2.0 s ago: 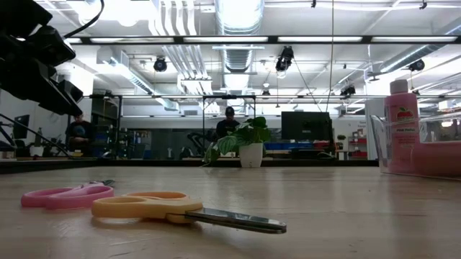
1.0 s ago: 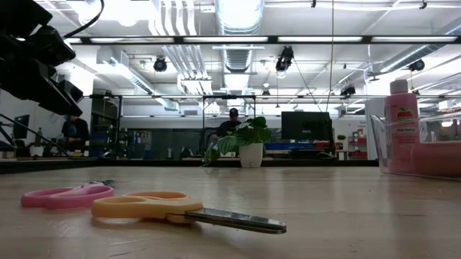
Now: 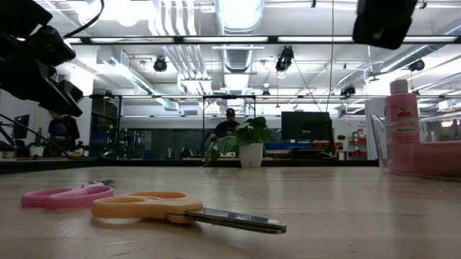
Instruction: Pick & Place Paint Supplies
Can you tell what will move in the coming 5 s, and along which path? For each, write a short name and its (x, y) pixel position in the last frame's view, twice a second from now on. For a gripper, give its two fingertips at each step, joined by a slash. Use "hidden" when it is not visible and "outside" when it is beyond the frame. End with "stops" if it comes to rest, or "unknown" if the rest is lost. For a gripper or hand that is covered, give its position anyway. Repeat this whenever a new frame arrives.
orange-handled scissors: (179, 211) (179, 211) (179, 211) (179, 211) (178, 208) (178, 206) (181, 203) (185, 199) (185, 172) (217, 91) (283, 24)
robot's right gripper: (369, 16)/(365, 32) (294, 78)/(297, 90) (214, 106)/(222, 115) (157, 148)/(168, 153) (161, 194)/(172, 193) (202, 204)/(210, 201) (206, 205)/(214, 203) (209, 205)/(210, 204) (201, 180)/(202, 180) (212, 117)/(212, 117) (266, 29)/(266, 30)

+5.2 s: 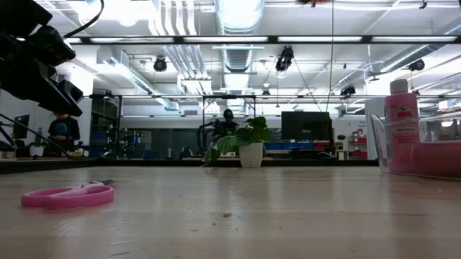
robot's right gripper: (304, 3)/(303, 4) outside outside outside outside outside outside outside (341, 11)/(334, 20) (244, 34)/(248, 44) (180, 60)/(190, 69)

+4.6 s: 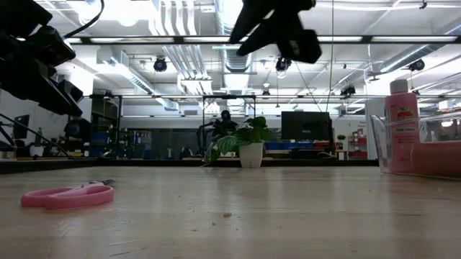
pink-handled scissors: (71, 196) (71, 196) (71, 196) (85, 196) (118, 195) (158, 195) (227, 196) (236, 195) (236, 195) (235, 194) (233, 143)
robot's right gripper: (234, 40)/(239, 49) (164, 63)/(175, 72) (107, 144)/(124, 150) (114, 176)/(131, 180) (123, 191)/(139, 194) (200, 201)/(214, 201) (268, 196)/(278, 193) (272, 192)/(281, 189) (272, 201)/(281, 198) (272, 200)/(273, 200) (263, 162)/(263, 162)

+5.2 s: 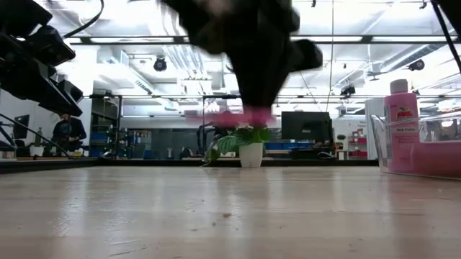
robot's right gripper: (258, 127)/(258, 127) outside outside outside outside outside outside outside outside outside outside

